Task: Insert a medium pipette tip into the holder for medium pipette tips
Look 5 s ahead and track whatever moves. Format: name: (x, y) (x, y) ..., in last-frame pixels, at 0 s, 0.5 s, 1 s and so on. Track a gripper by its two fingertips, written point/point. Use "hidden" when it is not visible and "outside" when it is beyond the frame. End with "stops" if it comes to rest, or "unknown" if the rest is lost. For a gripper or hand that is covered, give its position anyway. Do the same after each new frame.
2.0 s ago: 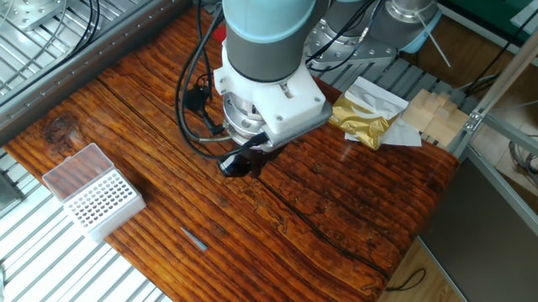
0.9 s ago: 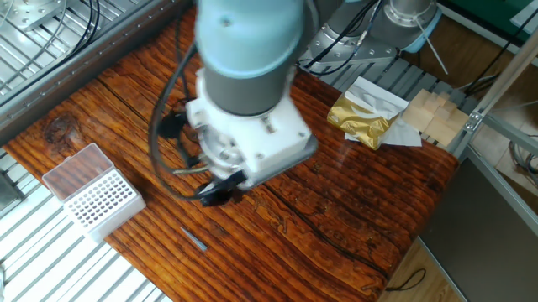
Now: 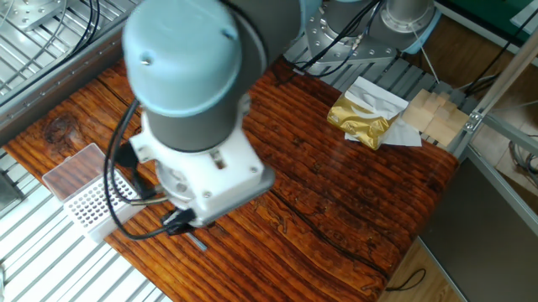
gripper: (211, 219)/(211, 219) (196, 220)/(196, 221) (192, 221)/(191, 222) (196, 226)/(195, 226) (199, 227)/(199, 227) (196, 225)/(196, 225) (196, 223)/(196, 223) (199, 224)/(198, 224) (189, 242)/(188, 242) (183, 248)/(182, 249) (186, 234)/(185, 235)

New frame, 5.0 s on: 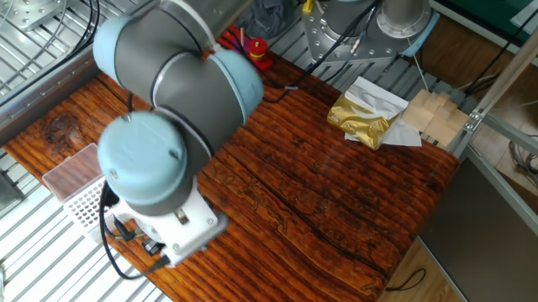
gripper: (186, 235)/(185, 235) (186, 234)/(185, 234) (184, 237)/(182, 239) (188, 237)/(177, 246) (194, 236)/(176, 252) (200, 234)/(176, 255) (202, 235)/(181, 254) (213, 239)/(192, 257) (214, 237)/(193, 254) (206, 230)/(186, 247) (196, 224)/(177, 242)

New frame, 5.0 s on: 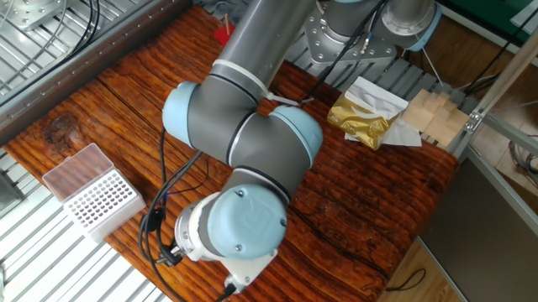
gripper: (196, 224)/(177, 242) (193, 220)/(174, 238) (195, 220)/(175, 238) (200, 224)/(181, 241) (204, 226)/(185, 243) (206, 227)/(187, 243) (202, 223)/(183, 239) (205, 224)/(186, 240) (207, 225)/(188, 241) stops

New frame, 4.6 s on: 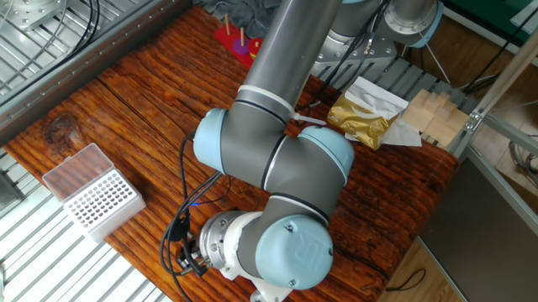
gripper: (208, 227)/(189, 243) (209, 227)/(190, 243) (212, 228)/(193, 244) (211, 231)/(194, 245) (210, 234)/(197, 244) (209, 236)/(199, 243) (203, 239)/(201, 240) (200, 241)/(199, 242) (198, 241)/(198, 242) (196, 247)/(196, 248) (197, 255)/(196, 255)

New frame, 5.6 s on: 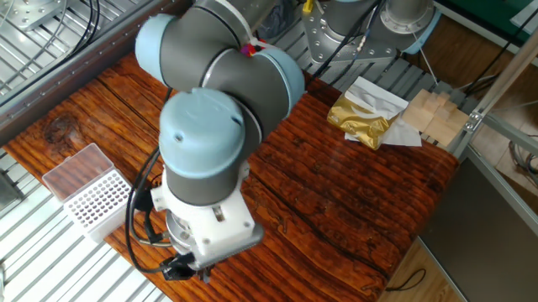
translucent pipette tip: (205, 273) (201, 269) (197, 265) (197, 262) (200, 254) (206, 246) (209, 225) (204, 218) (203, 220) (202, 228) (200, 241)
gripper: (205, 271)/(204, 271) (202, 270)/(202, 270) (198, 265)/(198, 265) (198, 262)/(198, 262) (204, 254)/(203, 254) (208, 246)/(208, 246) (213, 224)/(212, 224) (207, 217)/(207, 217) (206, 219)/(206, 219) (206, 229)/(205, 229) (204, 241)/(203, 241)

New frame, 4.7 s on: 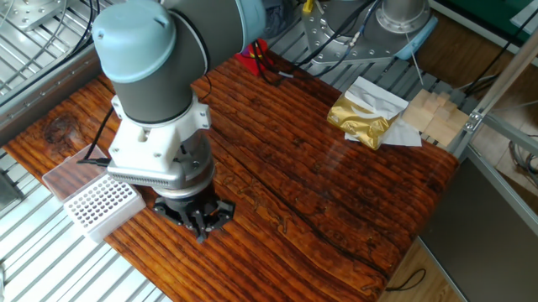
translucent pipette tip: (201, 235) (199, 246) (199, 247) (195, 230) (191, 213) (187, 189) (186, 177) (187, 173) (185, 172) (175, 177) (169, 181)
gripper: (205, 232)/(205, 232) (204, 243)/(203, 243) (203, 244)/(202, 244) (199, 235)/(199, 235) (193, 209)/(193, 209) (189, 182)/(189, 182) (191, 173)/(190, 173) (192, 173)/(191, 173) (191, 171)/(191, 170) (181, 173)/(180, 173) (174, 179)/(173, 179)

